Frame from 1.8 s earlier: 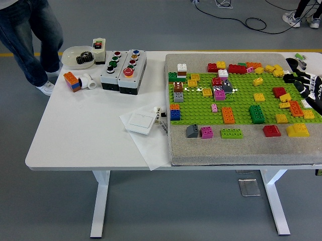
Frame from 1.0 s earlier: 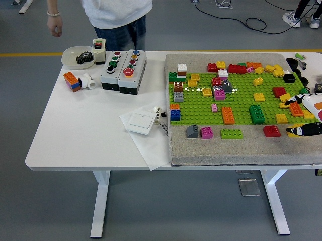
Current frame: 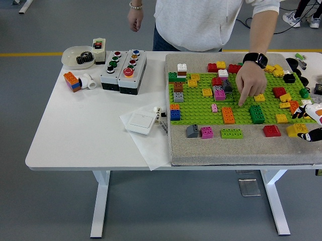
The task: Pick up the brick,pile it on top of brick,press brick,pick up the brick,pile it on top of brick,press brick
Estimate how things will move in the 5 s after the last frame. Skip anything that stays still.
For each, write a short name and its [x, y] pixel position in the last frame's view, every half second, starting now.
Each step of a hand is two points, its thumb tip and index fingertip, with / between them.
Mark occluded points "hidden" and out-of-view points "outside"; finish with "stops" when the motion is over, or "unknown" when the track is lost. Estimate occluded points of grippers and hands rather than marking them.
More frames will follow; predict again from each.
large yellow sloped brick: [298, 131] [298, 131] [298, 131] [298, 131] [291, 125] [279, 117] [263, 112] [260, 111] [256, 111] [257, 112] [261, 111]
five-fingered robot hand: [297, 135]/[292, 118] [298, 136]/[293, 120] [297, 138]/[292, 122] [298, 137]/[295, 124] [290, 131]/[288, 118] [279, 124]/[277, 111] [263, 118]/[260, 106] [261, 118]/[258, 105] [256, 118]/[253, 105] [257, 118]/[255, 105] [260, 117]/[258, 104]
human hand with bead bracelet on the left: [138, 28]/[136, 32] [143, 34]/[140, 37] [135, 34]/[133, 37] [126, 36]/[124, 39] [131, 41]/[130, 44] [142, 46]/[139, 50] [155, 51]/[146, 52] [153, 52]/[143, 51] stops
human hand with black watch on the right: [240, 92]/[240, 105] [234, 83]/[242, 95] [232, 62]/[237, 71] [232, 35]/[236, 35] [240, 33]/[245, 34] [247, 41]/[254, 45] [245, 57]/[260, 65] [245, 60]/[262, 70] stops

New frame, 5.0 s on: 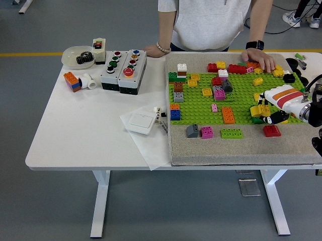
five-fingered robot hand: [260, 117]/[258, 104] [258, 120]/[256, 106] [260, 119]/[258, 106] [262, 117]/[259, 104] [261, 118]/[258, 105] [260, 118]/[257, 105] [262, 119]/[257, 104] [263, 120]/[254, 98] [258, 115]/[253, 86] [257, 107]/[259, 94] [260, 111]/[262, 104]

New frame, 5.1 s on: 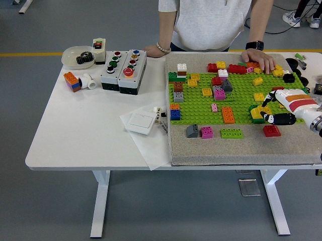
five-fingered robot hand: [261, 112]/[263, 106] [260, 116]/[262, 109] [258, 118]/[259, 109] [257, 121]/[256, 111] [256, 122]/[256, 112] [256, 123]/[256, 113] [257, 121]/[257, 111] [263, 113]/[264, 103] [273, 128]/[273, 111] [270, 139]/[271, 118] [268, 138]/[268, 119]
human hand with black watch on the right: [245, 61]/[263, 70] [245, 61]/[263, 70] [245, 61]/[263, 70] [245, 61]/[263, 70] [245, 61]/[263, 70] [245, 54]/[259, 62] [246, 27]/[246, 33] [243, 46]/[254, 54] [247, 61]/[260, 73] [248, 63]/[260, 76] [247, 63]/[257, 74]

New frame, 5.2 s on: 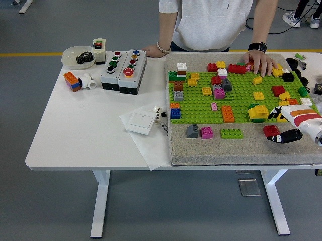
red sloped brick: [272, 131] [272, 131] [272, 131] [272, 132] [273, 132] [273, 129] [270, 115] [268, 108] stops
five-fingered robot hand: [267, 138]/[268, 119] [266, 138]/[267, 122] [267, 138]/[270, 125] [267, 139]/[271, 126] [267, 138]/[272, 127] [267, 135]/[273, 123] [264, 121]/[269, 109] [262, 114]/[267, 102] [262, 115]/[266, 102] stops
human hand with bead bracelet on the left: [153, 52]/[143, 51] [153, 52]/[143, 51] [162, 42]/[154, 48] [171, 56]/[165, 63] [172, 69]/[166, 76] [177, 70]/[167, 77] stops

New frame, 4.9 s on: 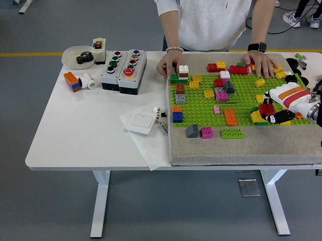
five-fingered robot hand: [262, 116]/[264, 104] [263, 117]/[265, 104] [263, 118]/[265, 105] [264, 118]/[265, 104] [265, 120]/[260, 99] [267, 120]/[261, 95] [269, 106]/[270, 76] [263, 110]/[266, 91] [255, 122]/[257, 102] [253, 126]/[256, 108] [256, 125]/[259, 109]

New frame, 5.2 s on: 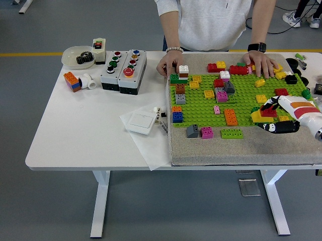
five-fingered robot hand: [257, 125]/[261, 109] [259, 125]/[263, 110] [261, 124]/[265, 110] [259, 125]/[263, 110] [257, 125]/[262, 110] [257, 125]/[261, 111] [257, 126]/[260, 111] [257, 126]/[260, 111] [258, 125]/[261, 110] [259, 122]/[261, 106] [260, 111]/[262, 95]
human hand with black watch on the right: [248, 64]/[259, 77] [248, 64]/[259, 77] [248, 64]/[259, 77] [247, 64]/[258, 77] [247, 64]/[258, 77] [247, 64]/[257, 77] [247, 64]/[257, 77] [247, 57]/[256, 69] [247, 29]/[246, 36] [242, 24]/[241, 29] [245, 11]/[243, 17]

